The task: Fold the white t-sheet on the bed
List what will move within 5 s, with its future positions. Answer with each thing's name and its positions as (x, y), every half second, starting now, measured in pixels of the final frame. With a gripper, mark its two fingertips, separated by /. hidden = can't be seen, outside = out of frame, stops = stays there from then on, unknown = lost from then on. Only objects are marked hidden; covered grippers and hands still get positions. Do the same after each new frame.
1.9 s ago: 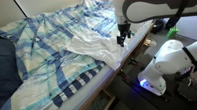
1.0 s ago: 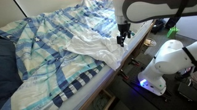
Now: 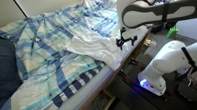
gripper: (132, 45)/(122, 49) (130, 45)/(120, 49) (125, 48)/(114, 48) (125, 51)/(114, 50) (120, 50)/(109, 49) (117, 52)/(106, 50) (112, 52)/(103, 50) (107, 53)/(103, 52) (104, 52)/(103, 52) (103, 49)/(102, 49) (105, 47)/(104, 46)

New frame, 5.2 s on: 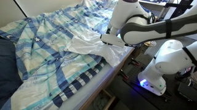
gripper: (106, 46)/(105, 46) (109, 45)/(107, 45) (110, 46)/(110, 46) (112, 48)/(106, 46) (108, 47)/(97, 44) (98, 44)/(87, 41) (98, 36)/(87, 36) (103, 34)/(93, 37) (102, 34)/(93, 38) (98, 33)/(90, 38) (97, 36)/(89, 40)

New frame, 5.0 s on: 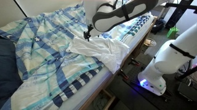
white t-shirt: (100, 50) (100, 50) (100, 50) (100, 50) (100, 50) (100, 49) (100, 49) (100, 48) (99, 46) (99, 46) (100, 48)
gripper: (97, 36)/(89, 40) (94, 36)/(86, 40) (92, 34)/(83, 38) (89, 35)/(82, 40) (87, 40)/(82, 44) (85, 40)/(84, 42) (85, 41)/(84, 41) (83, 34)/(82, 34) (82, 28)/(81, 29) (80, 25)/(80, 25) (81, 24)/(79, 25)

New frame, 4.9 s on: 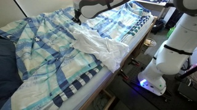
gripper: (80, 24)/(80, 24) (84, 28)/(79, 30) (86, 31)/(79, 35) (84, 34)/(82, 35) (83, 34)/(82, 34) (81, 32)/(81, 33) (81, 29)/(80, 30) (80, 27)/(79, 27) (78, 24)/(78, 24) (82, 26)/(78, 28) (85, 29)/(78, 34)

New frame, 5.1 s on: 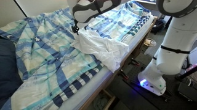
white t-shirt: (100, 47) (100, 47) (100, 47) (100, 47) (100, 47) (100, 47) (100, 47) (100, 47) (100, 47) (99, 45) (98, 42)
gripper: (85, 30)/(78, 34) (83, 32)/(80, 34) (82, 33)/(82, 33) (83, 33)/(80, 34) (82, 33)/(81, 34) (83, 33)/(81, 34) (82, 34)/(81, 34) (82, 34)/(82, 34) (81, 30)/(80, 30) (80, 25)/(80, 25) (77, 19)/(77, 19)

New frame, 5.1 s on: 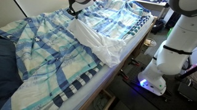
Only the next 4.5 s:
white t-shirt: (98, 42) (93, 38) (93, 40) (96, 43) (99, 45) (102, 45) (102, 46) (102, 46) (102, 46) (105, 47)
gripper: (76, 18)/(76, 18) (73, 10)/(73, 10) (75, 14)/(75, 14) (87, 22)/(87, 22) (100, 30)/(99, 30) (110, 29)/(110, 29) (113, 35)/(113, 35) (113, 35)/(113, 35) (114, 35)/(114, 35) (121, 40)/(121, 40)

